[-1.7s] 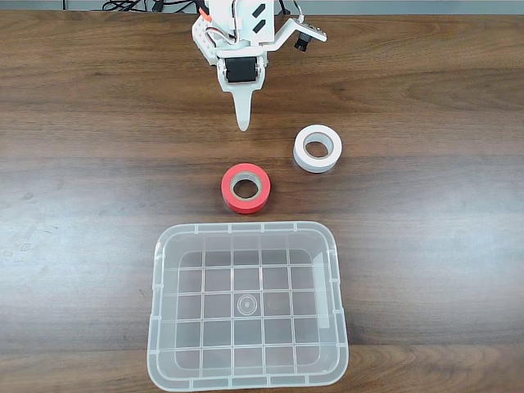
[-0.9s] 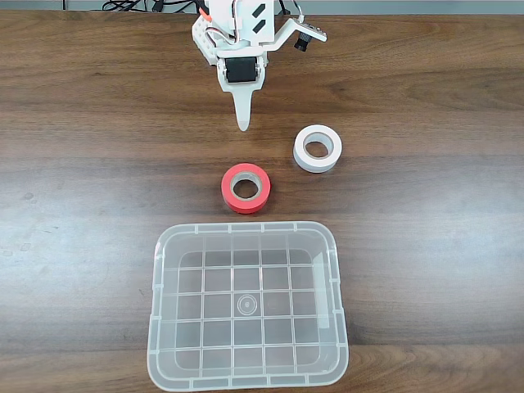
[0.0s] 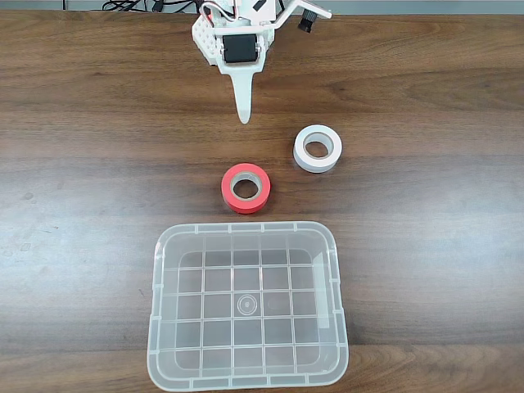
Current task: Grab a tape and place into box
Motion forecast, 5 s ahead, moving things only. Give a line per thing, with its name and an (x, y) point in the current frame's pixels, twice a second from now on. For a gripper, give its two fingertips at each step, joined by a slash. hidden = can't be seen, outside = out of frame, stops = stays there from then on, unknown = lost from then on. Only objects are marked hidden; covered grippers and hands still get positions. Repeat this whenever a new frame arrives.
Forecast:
red tape roll: (246, 188) (246, 188) (246, 188) (246, 188) (246, 188) (246, 188) (245, 186) (243, 176) (242, 162) (244, 145) (264, 258)
gripper: (244, 126)/(244, 126) (244, 112)/(244, 112) (245, 123)/(245, 123) (246, 155)/(246, 155) (234, 156)/(238, 176) (230, 165)/(235, 185) (236, 166)/(242, 182) (236, 166)/(238, 171) (236, 144)/(238, 149) (236, 138)/(238, 142) (253, 236)/(256, 242)

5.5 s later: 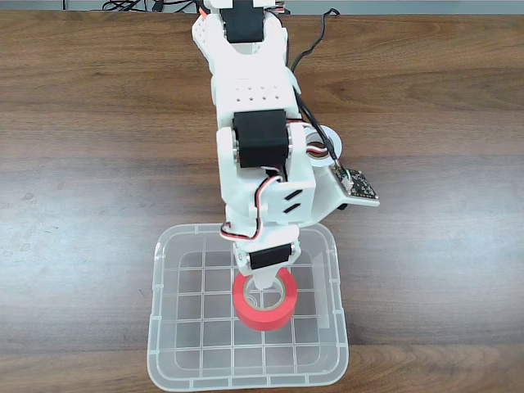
red tape roll: (264, 297) (251, 305) stops
gripper: (256, 275)/(259, 281) (249, 277)/(255, 294) (249, 266)/(254, 286) (249, 206)/(249, 206) (257, 94)/(257, 94) (250, 96)/(250, 96) (244, 132)/(244, 133) (238, 136)/(238, 136) stops

